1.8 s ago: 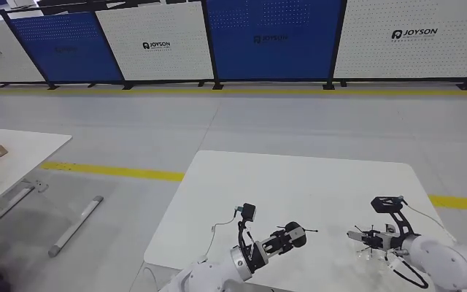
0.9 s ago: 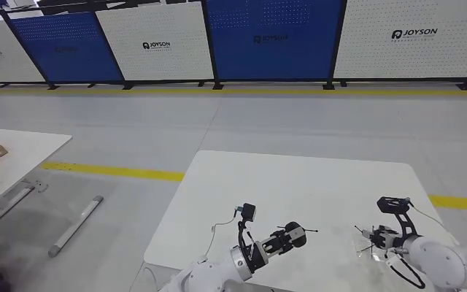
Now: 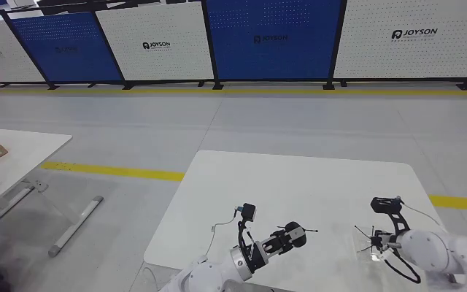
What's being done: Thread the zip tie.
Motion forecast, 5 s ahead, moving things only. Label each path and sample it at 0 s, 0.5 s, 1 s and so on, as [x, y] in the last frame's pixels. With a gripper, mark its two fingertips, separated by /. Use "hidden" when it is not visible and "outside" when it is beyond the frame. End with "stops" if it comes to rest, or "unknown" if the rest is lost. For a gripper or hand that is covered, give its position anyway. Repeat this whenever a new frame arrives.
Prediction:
black zip tie: [372, 242] [372, 242] [372, 242] [372, 242] [372, 242] [373, 241] [378, 238] [384, 234] [390, 230] [391, 227] [392, 225]
robot's right gripper: [370, 240]/[375, 240] [367, 240]/[378, 242] [365, 240]/[376, 242] [365, 239]/[374, 241] [366, 241]/[371, 242] [370, 242]/[371, 242] [376, 234]/[377, 234] [377, 234]/[377, 234] [386, 225]/[386, 225] [387, 226]/[388, 226] [386, 220]/[387, 220]

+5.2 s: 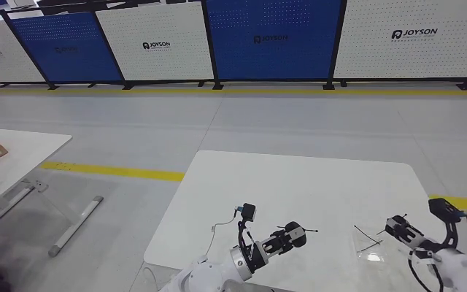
black zip tie: [392, 224] [393, 220] [388, 220] [392, 220] [393, 218] [384, 216] [369, 215] [369, 215] [368, 215] [361, 218] [355, 223]
robot's left gripper: [305, 227]/[305, 227] [305, 227]/[305, 227] [305, 227]/[305, 227] [305, 227]/[305, 227] [305, 227]/[305, 227] [305, 227]/[305, 227] [305, 227]/[305, 227] [309, 237]/[309, 237] [306, 230]/[306, 230] [303, 227]/[303, 227] [303, 227]/[303, 227]
robot's right gripper: [387, 220]/[387, 220] [387, 214]/[387, 214] [379, 216]/[380, 216] [388, 212]/[388, 213] [392, 210]/[392, 210] [384, 207]/[384, 208] [366, 207]/[366, 207] [366, 207]/[366, 207] [366, 207]/[366, 207] [356, 210]/[356, 210] [350, 216]/[350, 216]

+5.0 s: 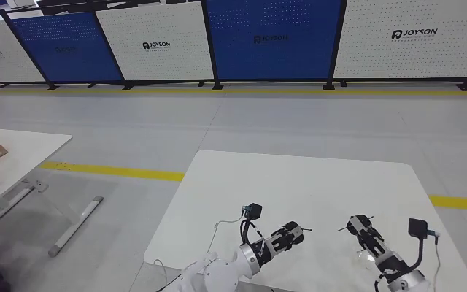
black zip tie: [355, 223] [345, 227] [344, 227] [344, 226] [333, 224] [333, 226] [333, 228] [332, 226] [331, 225] [333, 222] [330, 222]
robot's right gripper: [350, 216]/[350, 216] [340, 219]/[341, 219] [341, 220]/[341, 220] [339, 219]/[339, 219] [329, 216]/[329, 216] [331, 218]/[331, 218] [329, 221]/[329, 221] [326, 219]/[326, 219] [330, 216]/[330, 216] [326, 214]/[327, 214] [326, 214]/[326, 214]

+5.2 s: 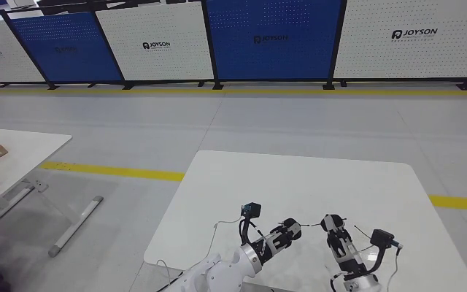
black zip tie: [328, 222] [326, 222] [326, 222] [335, 224] [341, 227] [338, 228] [334, 227] [331, 226] [331, 224] [328, 224] [325, 224]
robot's right gripper: [325, 214]/[325, 214] [322, 214]/[322, 214] [323, 214]/[323, 214] [329, 212]/[330, 212] [338, 220]/[338, 220] [332, 220]/[333, 220] [332, 220]/[332, 220] [327, 217]/[327, 217] [325, 216]/[325, 216] [325, 216]/[326, 216] [321, 216]/[321, 216]

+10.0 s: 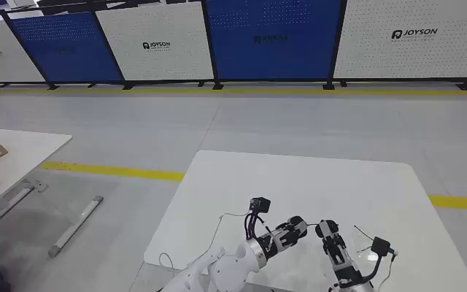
black zip tie: [296, 224] [295, 223] [295, 223] [296, 223] [296, 225] [295, 224] [295, 224] [294, 225] [294, 226] [288, 213] [288, 213]
black zip tie: [320, 225] [320, 225] [321, 224] [321, 224] [320, 225] [321, 225] [322, 225] [321, 225] [320, 226] [312, 211] [313, 210]
robot's left gripper: [308, 221]/[308, 221] [307, 222]/[307, 222] [307, 222]/[308, 222] [300, 221]/[313, 223] [310, 224]/[310, 224] [308, 224]/[311, 224] [301, 220]/[309, 222] [303, 220]/[305, 220] [306, 222]/[307, 222] [295, 206]/[296, 206] [296, 207]/[296, 207]
robot's right gripper: [320, 220]/[320, 220] [322, 220]/[322, 220] [323, 220]/[323, 220] [323, 220]/[323, 220] [321, 220]/[321, 220] [322, 220]/[322, 220] [324, 221]/[324, 221] [323, 221]/[323, 221] [322, 221]/[322, 221] [318, 228]/[328, 229] [312, 231]/[333, 229]

